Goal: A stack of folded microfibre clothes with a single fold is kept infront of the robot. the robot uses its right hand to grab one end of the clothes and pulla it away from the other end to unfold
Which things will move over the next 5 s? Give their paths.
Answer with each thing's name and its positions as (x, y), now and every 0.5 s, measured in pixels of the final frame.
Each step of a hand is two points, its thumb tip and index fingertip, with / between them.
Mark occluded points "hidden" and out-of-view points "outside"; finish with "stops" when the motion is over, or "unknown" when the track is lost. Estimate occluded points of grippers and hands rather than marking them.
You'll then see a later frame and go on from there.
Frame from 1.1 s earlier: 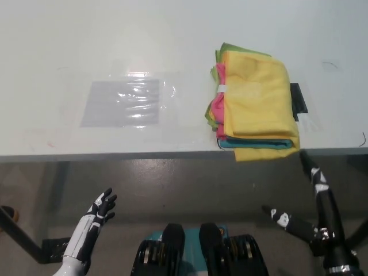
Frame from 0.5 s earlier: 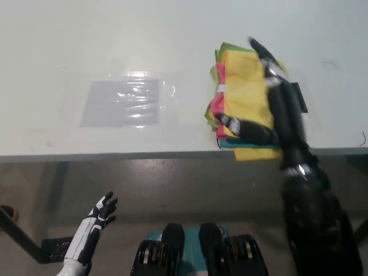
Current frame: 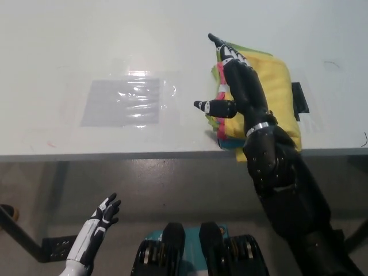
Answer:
stack of multicoloured microfibre cloths: (255, 102) (255, 102) (256, 102) (258, 102) (262, 104) (269, 105) (283, 107) (289, 108) (292, 109) stops
right hand: (195, 103)/(209, 35) (219, 107)/(231, 44) (222, 118)/(241, 68) (231, 108)/(246, 74) (258, 95)/(264, 74) (289, 95)/(301, 69) (331, 110)/(345, 90) outside outside (273, 161)/(338, 89) (248, 221)/(280, 164)

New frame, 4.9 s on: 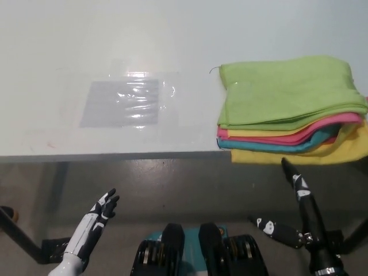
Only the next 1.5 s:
left hand: (112, 201)/(114, 190) (113, 191)/(118, 180) (119, 182)/(123, 171) (120, 181)/(124, 170)
right hand: (250, 218)/(283, 159) (240, 236)/(264, 182) (242, 236)/(267, 182) (250, 230)/(274, 178)

